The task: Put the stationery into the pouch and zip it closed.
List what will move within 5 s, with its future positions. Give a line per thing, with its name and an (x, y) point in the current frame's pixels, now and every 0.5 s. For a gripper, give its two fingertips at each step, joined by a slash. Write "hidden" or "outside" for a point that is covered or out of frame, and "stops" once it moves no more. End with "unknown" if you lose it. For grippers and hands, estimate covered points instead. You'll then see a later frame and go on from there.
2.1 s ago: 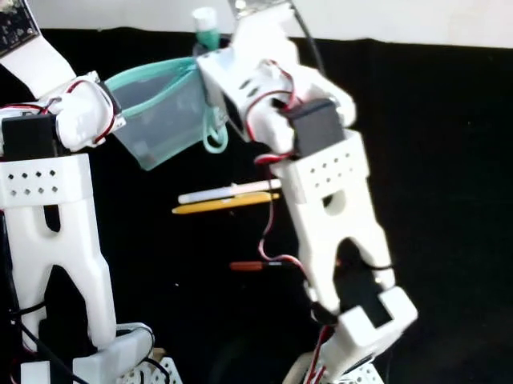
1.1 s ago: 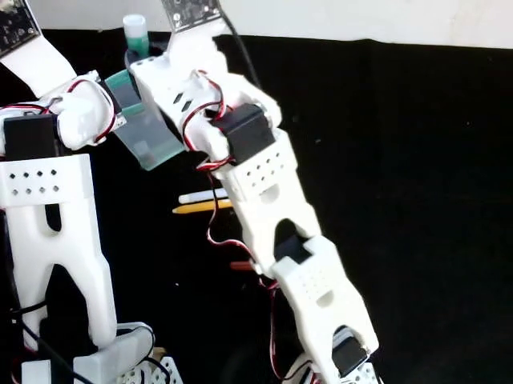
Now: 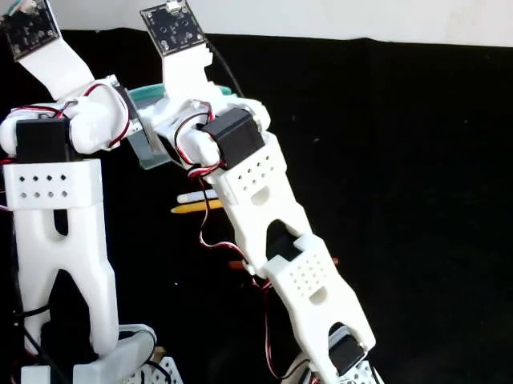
translucent pouch with mint zipper: (170, 120) (152, 111) stops
black pen with red cap: (284, 264) (284, 264) (284, 264) (284, 264) (284, 264) hidden hidden hidden (281, 177) (247, 84) (208, 8)
left gripper: (130, 107)/(127, 99) (107, 98)/(103, 91) stops
right gripper: (150, 110)/(184, 98) (178, 75)/(215, 66) (227, 88)/(263, 79) (251, 163)/(281, 150) (256, 249)/(275, 230) (258, 270)/(269, 250) (254, 264)/(260, 255) (267, 233)/(273, 227) (271, 162)/(279, 157) (237, 74)/(248, 70) (196, 2)/(210, 0)

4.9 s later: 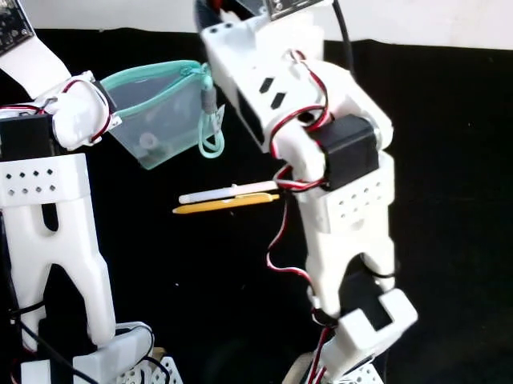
black pen with red cap: (220, 10) (163, 16) (138, 50) (148, 83) (154, 101) (160, 120) (163, 131) stops
right gripper: (210, 3)/(224, 0) (150, 11)/(166, 9) (129, 45)/(144, 41) (142, 85)/(157, 79) (154, 114)/(172, 104) (166, 144)/(188, 130) (180, 170)/(201, 152) (196, 192)/(209, 171) (212, 214)/(218, 190) (214, 219)/(217, 193) (210, 212)/(209, 189)

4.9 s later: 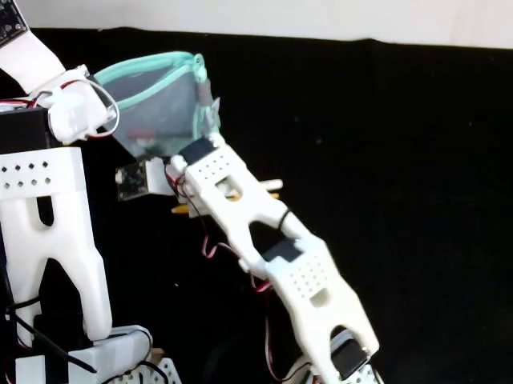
translucent pouch with mint zipper: (150, 104) (150, 104) (150, 104) (147, 100) (144, 95) (152, 100) (154, 104) stops
white pen: (231, 191) (230, 190) (230, 190) (233, 195) (236, 200) hidden hidden hidden (267, 58) hidden hidden
yellow pen: (226, 203) (226, 199) (226, 199) (229, 204) (232, 210) (276, 189) (316, 155) (313, 119) (274, 79) hidden hidden
right gripper: (210, 213)/(209, 188) (211, 206)/(208, 192) (211, 206)/(208, 192) (211, 206)/(212, 192) (211, 206)/(216, 192) (263, 177)/(273, 169) (310, 141)/(323, 138) (309, 101)/(323, 99) (266, 55)/(283, 52) (226, 18)/(244, 15) (185, 0)/(206, 0)

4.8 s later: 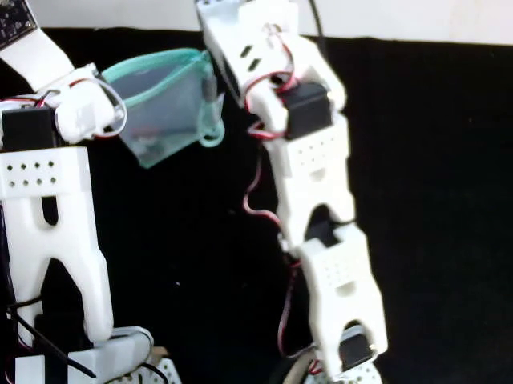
translucent pouch with mint zipper: (153, 105) (153, 105) (153, 105) (153, 105) (153, 105) (153, 105) (153, 105) (154, 105) (161, 107) (171, 108) (171, 108)
black pen with red cap: (163, 129) (163, 129) (163, 129) (163, 129) (163, 129) (163, 129) (163, 129) (163, 129) (167, 130) (173, 130) (173, 130)
white pen: hidden hidden (146, 35) (137, 48) (139, 52) (142, 43) (147, 40) (147, 51) (159, 82) (174, 118) (174, 118)
yellow pen: hidden hidden (134, 31) (121, 41) (122, 46) (128, 44) (133, 45) (132, 55) (143, 87) (157, 125) (156, 128)
left gripper: (108, 90)/(105, 82) (108, 90)/(105, 82) (108, 90)/(105, 82) (108, 89)/(105, 82) (108, 89)/(104, 82) (108, 90)/(105, 83) (109, 91)/(106, 83) (110, 91)/(106, 84) (117, 92)/(113, 84) (125, 92)/(122, 85) (125, 92)/(122, 85)
right gripper: (205, 0)/(225, 0) (154, 0)/(176, 0) (108, 4)/(131, 2) (95, 20)/(119, 9) (99, 23)/(125, 14) (106, 11)/(134, 3) (113, 8)/(142, 1) (114, 17)/(143, 9) (124, 11)/(157, 6) (136, 0)/(173, 0) (143, 0)/(184, 0)

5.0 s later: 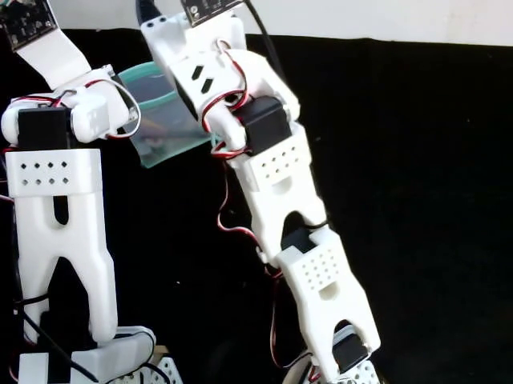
right gripper: (143, 0)/(184, 0) (177, 36)/(215, 31) (211, 71)/(246, 61) (228, 84)/(261, 74) (237, 96)/(267, 87) (237, 113)/(266, 103) (239, 140)/(267, 129) (235, 144)/(261, 133) (234, 136)/(259, 126) (236, 127)/(261, 120) (233, 130)/(258, 123)

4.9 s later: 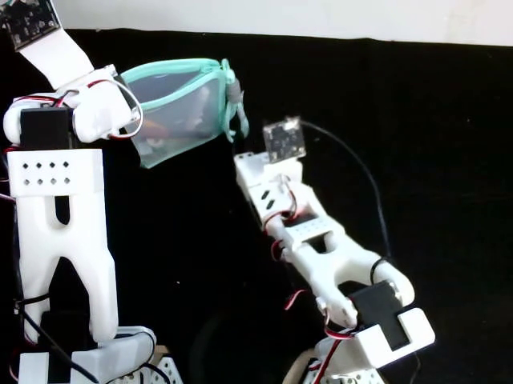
right gripper: (233, 130)/(258, 123) (230, 129)/(256, 121) (228, 122)/(253, 115) (235, 113)/(258, 107) (238, 109)/(262, 103) (230, 102)/(256, 94) (227, 100)/(256, 90) (229, 99)/(251, 92) (230, 99)/(246, 94) (241, 115)/(252, 111) (251, 135)/(262, 129)

